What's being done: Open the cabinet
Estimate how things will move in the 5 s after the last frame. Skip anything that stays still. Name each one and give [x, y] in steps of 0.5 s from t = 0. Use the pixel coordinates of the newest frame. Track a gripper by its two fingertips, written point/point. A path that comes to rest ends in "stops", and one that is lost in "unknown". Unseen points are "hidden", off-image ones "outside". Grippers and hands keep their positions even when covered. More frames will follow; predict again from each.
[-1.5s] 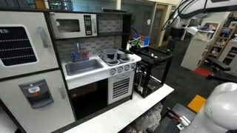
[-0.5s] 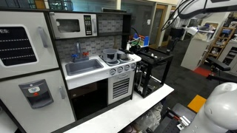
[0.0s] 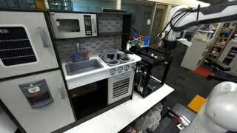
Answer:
gripper: [164, 62]/[165, 66] [158, 74]/[163, 80] [148, 75]/[153, 83] [142, 78]/[147, 86] [142, 77]/[147, 85] [139, 75]/[145, 84] [135, 76]/[141, 85] [133, 75]/[139, 83] [130, 74]/[136, 82] [127, 75]/[133, 82] [125, 76]/[132, 83]

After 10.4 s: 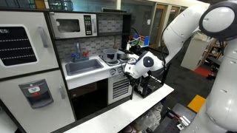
gripper: [124, 76]/[129, 85] [122, 79]/[128, 87] [122, 79]/[128, 87] [124, 80]/[130, 88] [124, 76]/[130, 84] [123, 73]/[129, 81] [122, 78]/[129, 86] [119, 79]/[126, 87] [113, 79]/[121, 87] [112, 76]/[120, 83] [112, 76]/[120, 83]

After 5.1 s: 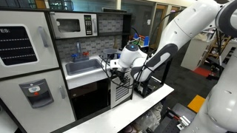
gray cabinet door with slatted window: [122, 89] [122, 89] [122, 89] [122, 89] [122, 89] [123, 90] [124, 90] [127, 91] [131, 92] [135, 93] [136, 93]
gripper: [112, 76]/[120, 83] [112, 76]/[121, 83] [112, 76]/[121, 83] [113, 77]/[121, 83] [114, 79]/[121, 85] [114, 79]/[121, 86] [117, 81]/[125, 88] [124, 84]/[132, 91] [131, 86]/[140, 93] [140, 86]/[149, 92] [146, 85]/[156, 91]

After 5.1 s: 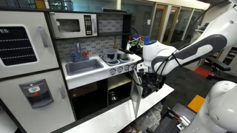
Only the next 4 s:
gray cabinet door with slatted window: [136, 93] [136, 93] [136, 93] [136, 93] [138, 92] [143, 91] stops
gripper: [147, 84]/[156, 90] [144, 76]/[152, 83] [134, 72]/[137, 81] [131, 81]/[134, 90] [138, 81]/[142, 89] [147, 79]/[151, 86] [144, 76]/[150, 84] [137, 74]/[144, 82] [133, 72]/[141, 80]

